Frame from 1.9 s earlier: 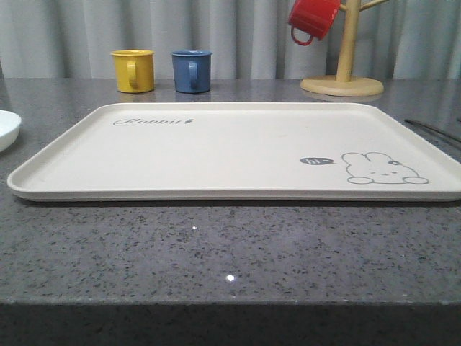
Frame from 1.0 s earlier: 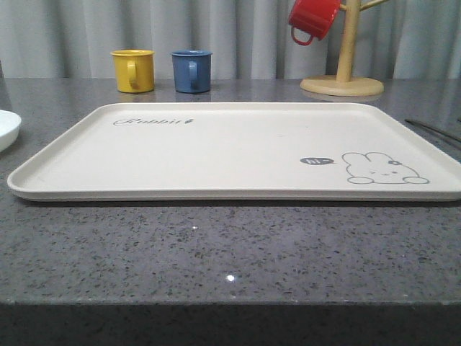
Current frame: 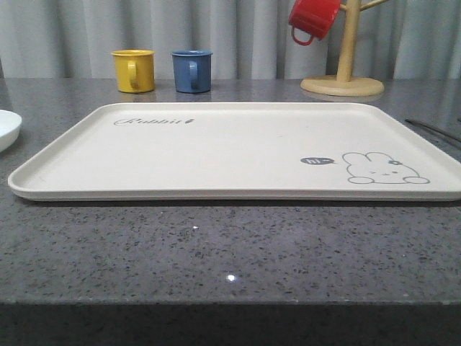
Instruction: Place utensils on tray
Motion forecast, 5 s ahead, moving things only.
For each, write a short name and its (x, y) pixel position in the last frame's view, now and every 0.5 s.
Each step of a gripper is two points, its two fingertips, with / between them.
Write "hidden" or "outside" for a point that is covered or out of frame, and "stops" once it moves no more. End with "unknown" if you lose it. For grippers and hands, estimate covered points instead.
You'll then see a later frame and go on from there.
white plate: (6, 130) (6, 130) (6, 130) (6, 130) (8, 122) (17, 77) (26, 33) (136, 43) (170, 111) (146, 129) (147, 135)
robot's left gripper: outside outside outside outside outside outside (4, 30)/(5, 30) (187, 22)/(188, 22) (220, 99)/(221, 99) (203, 129)/(204, 129) (205, 126)/(217, 133)

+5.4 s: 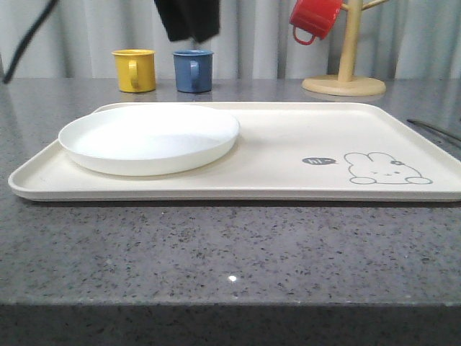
metal fork: (448, 136) (448, 136) (448, 136) (448, 136) (448, 136) (448, 136) (448, 136) (448, 136) (448, 136) (451, 121) (455, 96)
robot's left gripper: (189, 19)/(196, 21) outside outside outside stops

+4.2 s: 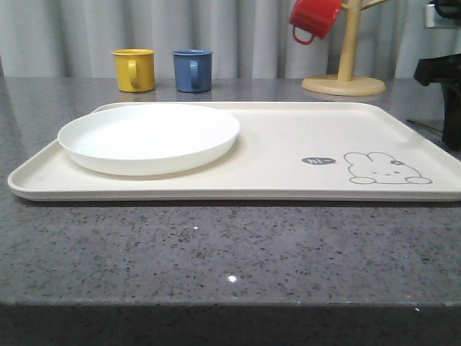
metal fork: (448, 136) (453, 111) (457, 86) (339, 76) (286, 139) (278, 146) stops
robot's right gripper: outside outside outside (335, 66)/(342, 66) (287, 127)/(293, 127) (277, 136)/(289, 137) (268, 84)/(298, 86) (381, 7)/(416, 7) outside outside outside

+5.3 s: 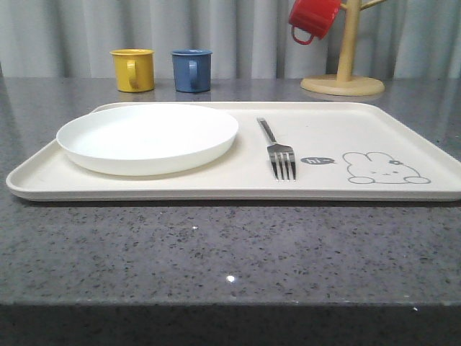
pair of metal chopsticks: hidden (429, 43) (348, 114) (339, 130) (330, 146) stops
robot's right gripper: outside (451, 41)/outside (355, 114)/(372, 114) (333, 140)/(349, 141) (337, 143)/(352, 144) (334, 126)/(364, 127) outside outside outside outside outside

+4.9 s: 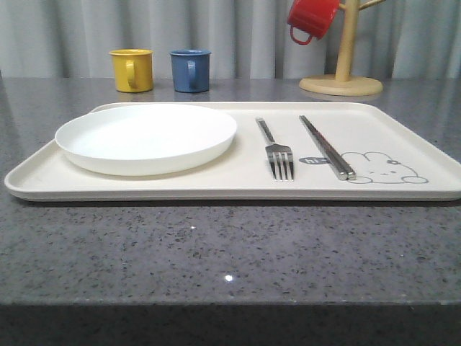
robot's right gripper: outside (391, 80)/(398, 80) (383, 126)/(390, 126) (389, 135)/(396, 135) (379, 133)/(403, 133) (375, 39)/(389, 39) outside outside outside stops

